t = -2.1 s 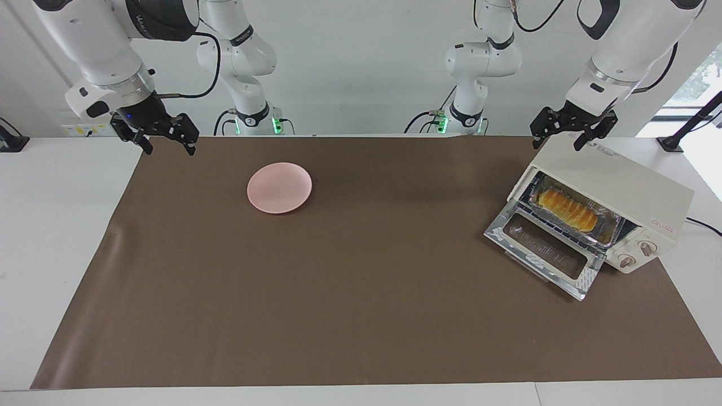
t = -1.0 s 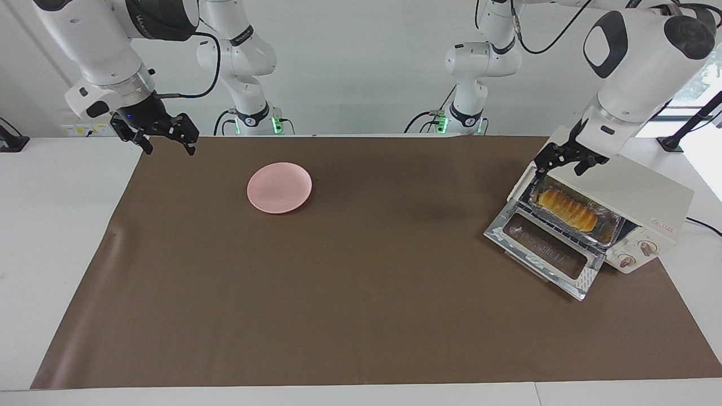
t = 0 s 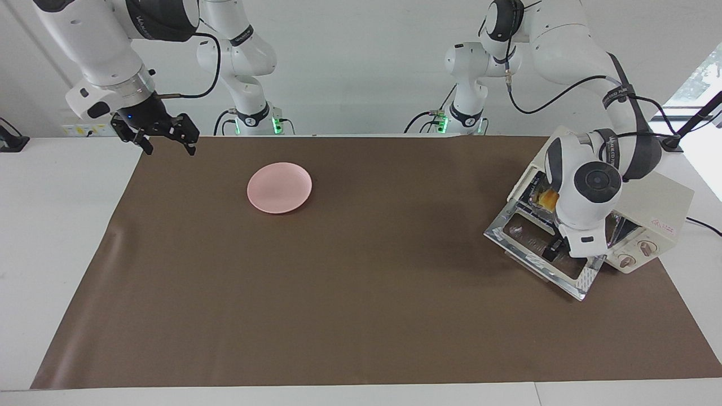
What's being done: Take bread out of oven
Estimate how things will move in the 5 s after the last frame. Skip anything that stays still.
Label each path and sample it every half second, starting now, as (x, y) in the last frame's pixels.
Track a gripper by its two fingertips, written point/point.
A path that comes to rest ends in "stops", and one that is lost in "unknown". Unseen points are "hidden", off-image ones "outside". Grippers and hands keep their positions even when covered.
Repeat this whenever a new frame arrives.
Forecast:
ridged yellow bread loaf: (567, 210) (567, 210) (567, 210) (567, 210) (566, 212) (552, 220) (502, 230) (398, 225) (382, 229) (371, 239) (370, 240)
aluminium foil tray: (571, 212) (571, 212) (571, 212) (571, 212) (571, 214) (560, 222) (508, 231) (402, 226) (384, 232) (372, 238) (371, 239)
robot's left gripper: (554, 255)/(574, 230) (550, 250)/(569, 225) (558, 251)/(576, 225) (551, 246)/(571, 222) (554, 243)/(564, 231) (552, 244)/(553, 244) (464, 245)/(464, 245) (376, 232)/(377, 232) (354, 238)/(354, 238) (342, 241)/(352, 242) (367, 229)/(403, 226)
robot's right gripper: (152, 152)/(192, 153) (153, 152)/(193, 153) (154, 152)/(193, 153) (154, 152)/(193, 153) (154, 152)/(193, 152) (154, 152)/(193, 152) (154, 152)/(193, 152) (154, 152)/(193, 152) (156, 149)/(195, 150) (160, 150)/(200, 148) (170, 157)/(211, 152)

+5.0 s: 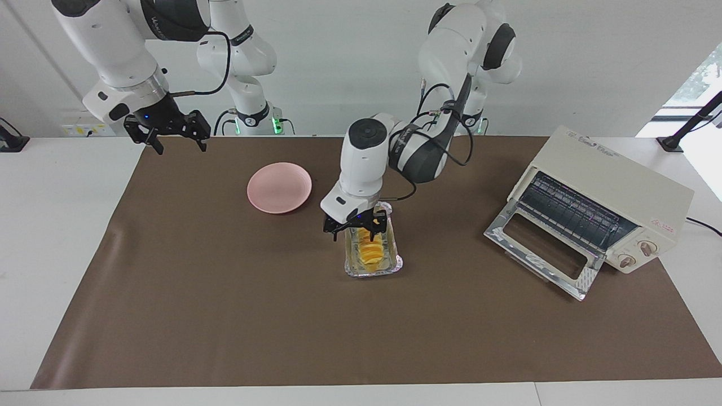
ridged yellow bread loaf: (370, 240) (370, 240) (370, 240) (370, 240) (370, 240) (370, 240) (370, 240) (370, 240) (332, 249) (280, 259) (271, 256)
aluminium foil tray: (371, 239) (371, 239) (371, 239) (371, 239) (371, 239) (371, 239) (371, 239) (371, 239) (333, 249) (278, 260) (267, 257)
robot's left gripper: (358, 232)/(394, 230) (498, 172)/(534, 166) (525, 122)/(562, 120) (524, 130)/(560, 129) (523, 137)/(559, 136) (519, 140)/(554, 139) (522, 137)/(558, 136) stops
robot's right gripper: (166, 156)/(207, 152) (228, 182)/(267, 173) (295, 212)/(331, 206) (316, 232)/(349, 228) (322, 234)/(353, 231) (325, 236)/(354, 232) (334, 236)/(355, 233) (344, 235)/(349, 235) (322, 246)/(323, 246) (239, 252)/(239, 252) (247, 248)/(248, 248)

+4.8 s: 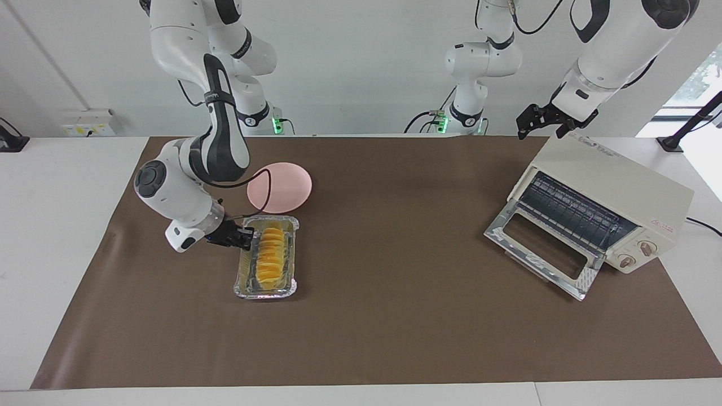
ridged yellow bread loaf: (271, 256) (271, 256) (271, 256) (271, 256) (274, 257) (277, 257) (278, 257) (278, 257) (277, 257) (272, 250) (261, 223)
robot's right gripper: (246, 248)/(247, 248) (238, 247)/(251, 246) (229, 242)/(263, 236) (240, 253)/(271, 248) (247, 252)/(277, 248) (246, 248)/(277, 243) (247, 246)/(279, 242) (255, 257)/(286, 255) (263, 258)/(285, 257) (272, 256)/(276, 256) (253, 211)/(256, 211)

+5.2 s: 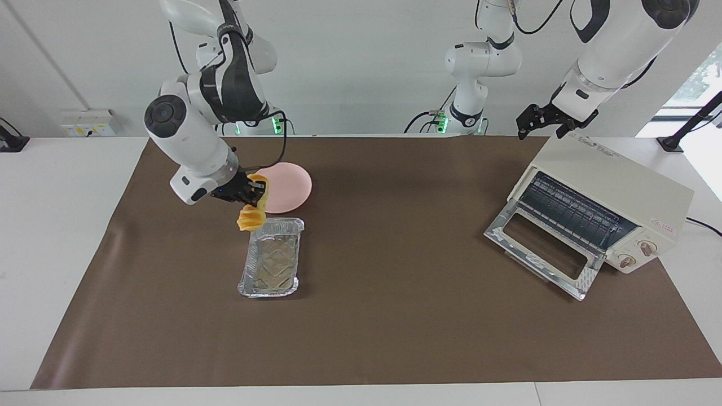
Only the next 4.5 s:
ridged yellow bread loaf: (254, 203) (268, 171) (279, 180) (281, 186) stops
robot's right gripper: (251, 182)/(254, 182) (265, 168)/(268, 168) (277, 179)/(280, 179) (279, 186)/(282, 186) (276, 187)/(287, 186) (261, 171)/(292, 168) (216, 155)/(252, 154) (178, 153)/(218, 152) stops

